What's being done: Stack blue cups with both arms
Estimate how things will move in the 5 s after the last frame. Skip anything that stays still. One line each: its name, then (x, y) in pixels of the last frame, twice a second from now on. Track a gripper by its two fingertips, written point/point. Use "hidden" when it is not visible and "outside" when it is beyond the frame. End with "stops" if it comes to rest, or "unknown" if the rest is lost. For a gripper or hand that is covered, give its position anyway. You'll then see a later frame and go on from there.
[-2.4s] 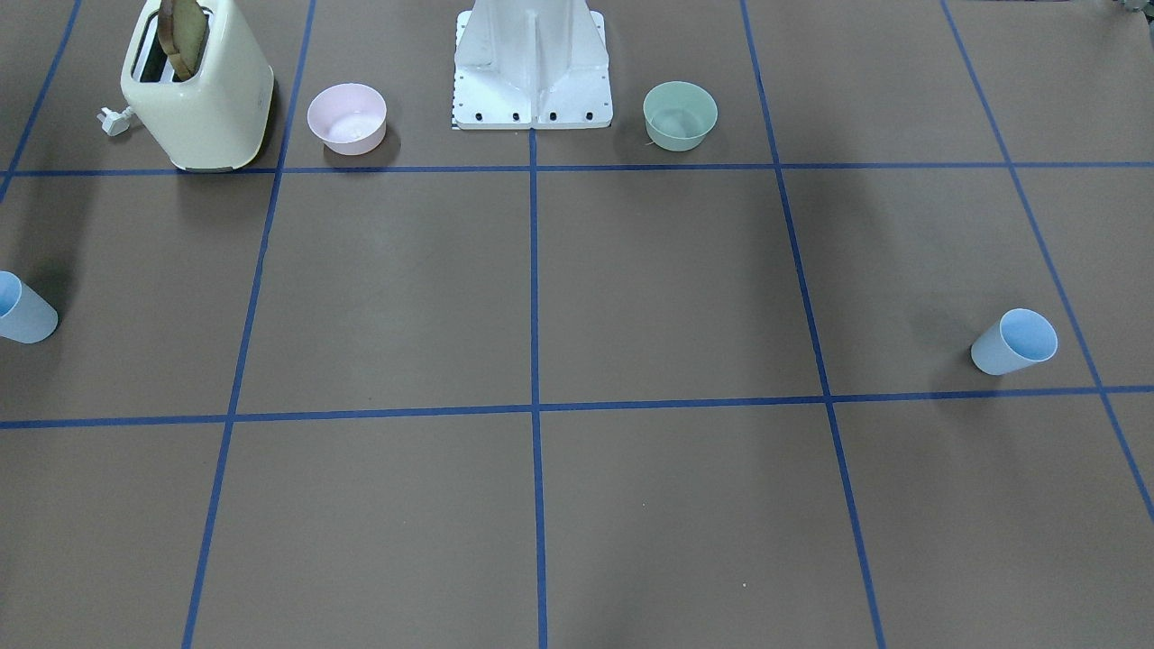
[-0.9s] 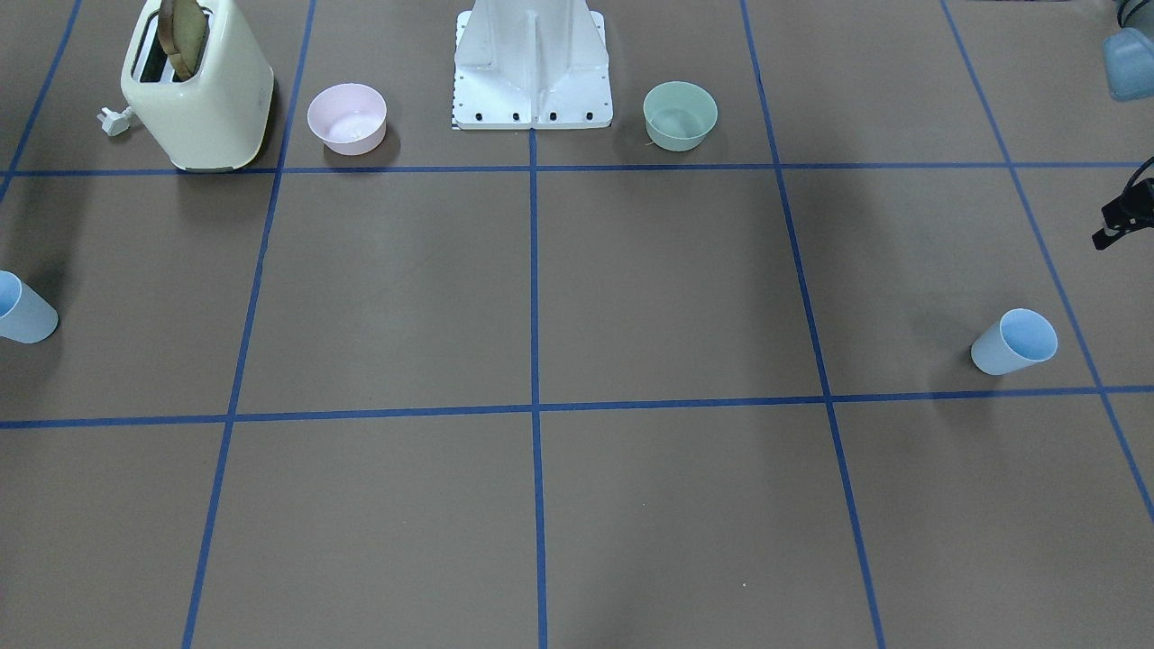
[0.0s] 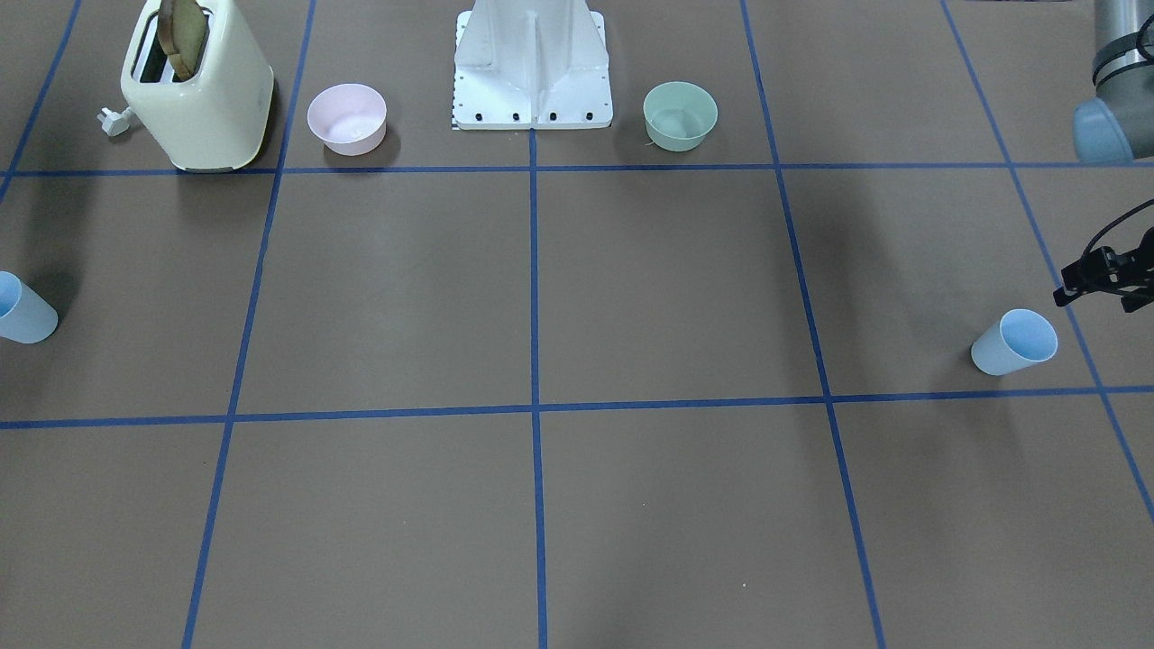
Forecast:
light blue cup: (1013, 343) (1013, 343) (1013, 343) (1011, 342) (1001, 341) (915, 328) (817, 309) (715, 286) (613, 262) (561, 252) (549, 254)
robot's left gripper: (1121, 308)/(1058, 302) (1100, 331)/(1039, 326) (1072, 334)/(1023, 329) (1055, 340)/(1027, 338) (1033, 339)/(1031, 339) (972, 328)/(971, 328) (799, 304)/(798, 304) (678, 274)/(677, 275) (614, 248)/(612, 248) (582, 241)/(580, 241) (574, 239)/(572, 240)

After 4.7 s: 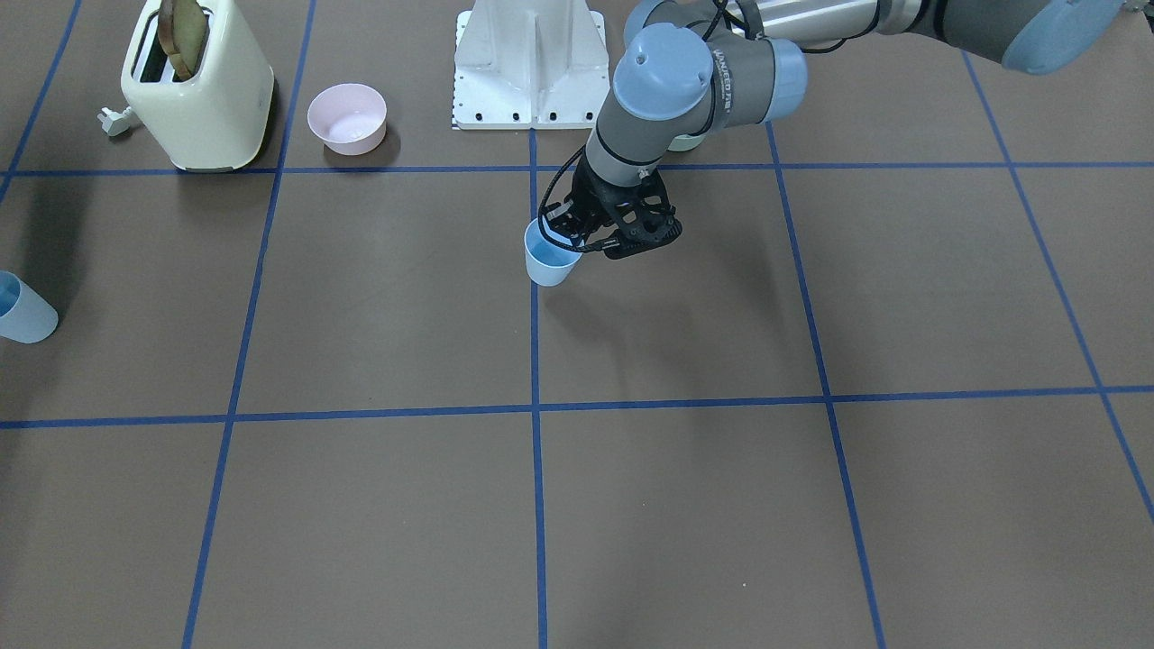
light blue cup: (18, 308) (24, 310) (32, 312) (68, 313) (176, 297) (280, 280) (364, 253) (447, 227) (521, 205) (532, 215) (532, 217)
robot's left gripper: (576, 240)/(575, 241) (572, 244)/(571, 244) (565, 247)/(564, 247) (560, 244)/(553, 246) (579, 234)/(534, 243) (637, 229)/(576, 234) (707, 231)/(642, 227) (775, 245)/(709, 235) (794, 251)/(728, 241) stops
robot's right gripper: outside outside outside (29, 324)/(26, 325) (122, 314)/(119, 315) (253, 291)/(251, 292) (373, 255)/(371, 256) (450, 214)/(448, 215) (494, 210)/(492, 211) (504, 217)/(502, 218) (505, 220)/(503, 220)

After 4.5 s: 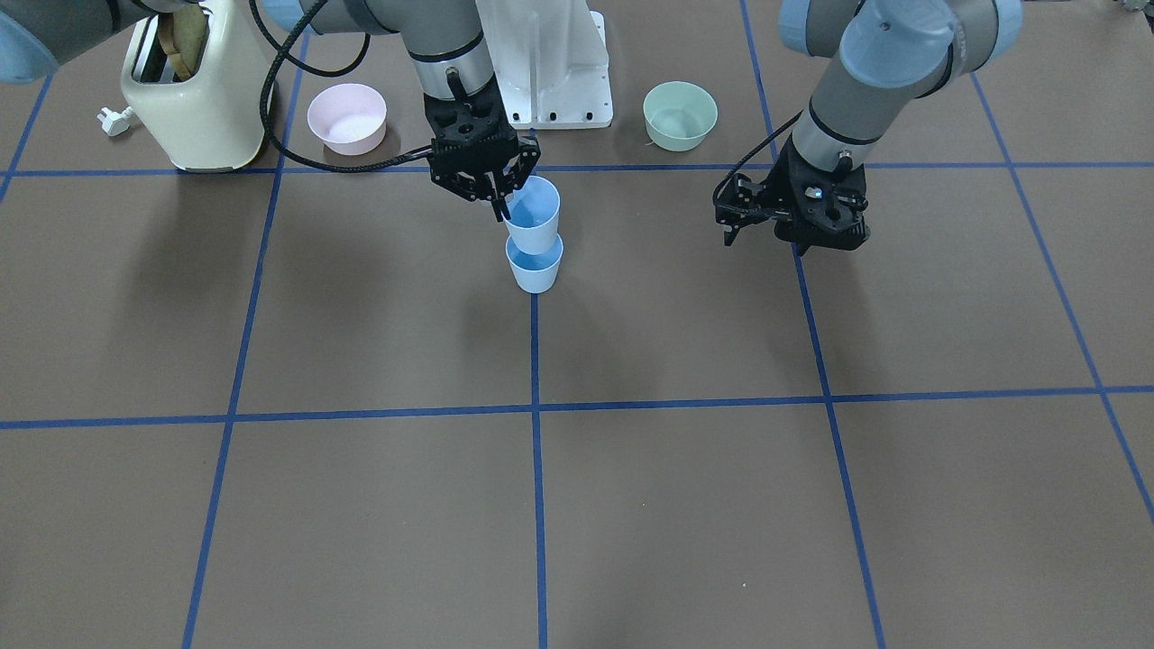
light blue cup: (532, 215) (532, 217) (533, 229) (533, 246) stops
robot's left gripper: (795, 251)/(729, 241) (795, 252)/(730, 242) (796, 252)/(730, 243) (795, 252)/(730, 242) (797, 252)/(731, 242) (855, 267)/(786, 253) (1034, 296)/(958, 273) outside/(1094, 286) outside outside outside
robot's right gripper: (504, 217)/(502, 217) (505, 220)/(503, 220) (505, 223)/(503, 223) (514, 223)/(496, 227) (525, 220)/(458, 236) (454, 267)/(378, 282) (283, 309)/(199, 323) (65, 311)/outside outside outside outside

